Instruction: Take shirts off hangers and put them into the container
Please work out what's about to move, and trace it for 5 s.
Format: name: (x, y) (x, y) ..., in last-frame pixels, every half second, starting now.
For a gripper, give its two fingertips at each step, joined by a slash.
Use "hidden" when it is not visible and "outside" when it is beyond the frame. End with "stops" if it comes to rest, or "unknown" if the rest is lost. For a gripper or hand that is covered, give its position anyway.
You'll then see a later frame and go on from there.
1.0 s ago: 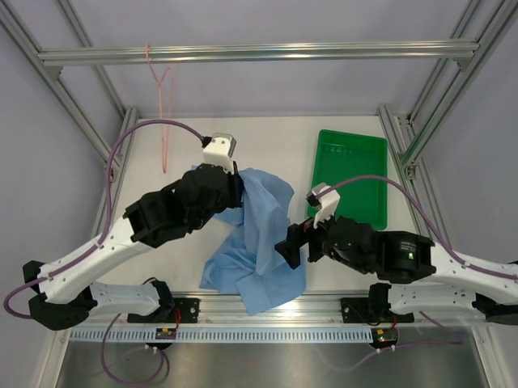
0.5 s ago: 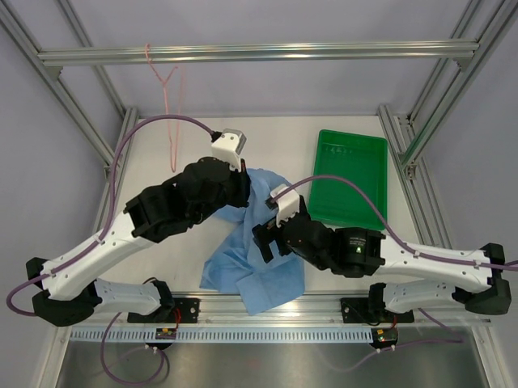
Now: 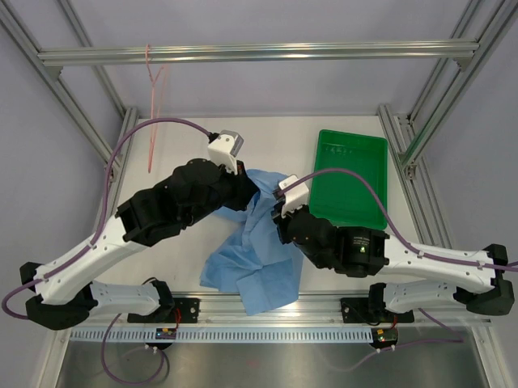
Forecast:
light blue shirt: (256, 238) (270, 216) (295, 175) (366, 121) (395, 112) (359, 109) (379, 109) (390, 106) (401, 96) (392, 108) (380, 117)
robot's left gripper: (256, 185)/(258, 186) (221, 174)/(250, 183) (217, 177)/(232, 179) (233, 185)/(242, 187) (232, 184)/(244, 186) (227, 187)/(242, 190) (228, 187)/(244, 190) (231, 188)/(247, 191) (239, 194)/(255, 198) (243, 198)/(258, 203) (239, 201)/(254, 206)
robot's right gripper: (274, 212)/(274, 212) (292, 197)/(292, 197) (330, 109)/(330, 109) outside outside outside outside outside outside outside (429, 19)/(429, 19)

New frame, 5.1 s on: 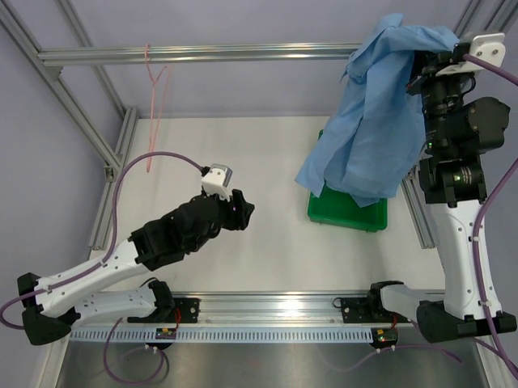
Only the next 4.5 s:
light blue shirt: (376, 118) (368, 148) (358, 155) (359, 164) (352, 177) (349, 182) stops
robot's left gripper: (237, 202)/(253, 206) (235, 203)/(251, 207) (234, 204)/(250, 208) (234, 204)/(251, 208) (231, 203)/(248, 207) (229, 205)/(246, 209) (226, 207)/(246, 212) (223, 206)/(247, 212) (211, 190)/(244, 193) (198, 178)/(233, 178)
robot's right gripper: (422, 39)/(422, 39) (404, 82)/(404, 82) (388, 80)/(388, 80) (378, 108)/(378, 108) (359, 155)/(359, 155) (354, 174)/(354, 174) (343, 188)/(356, 190) (334, 162)/(362, 166) (341, 174)/(370, 176) (335, 182)/(363, 181)

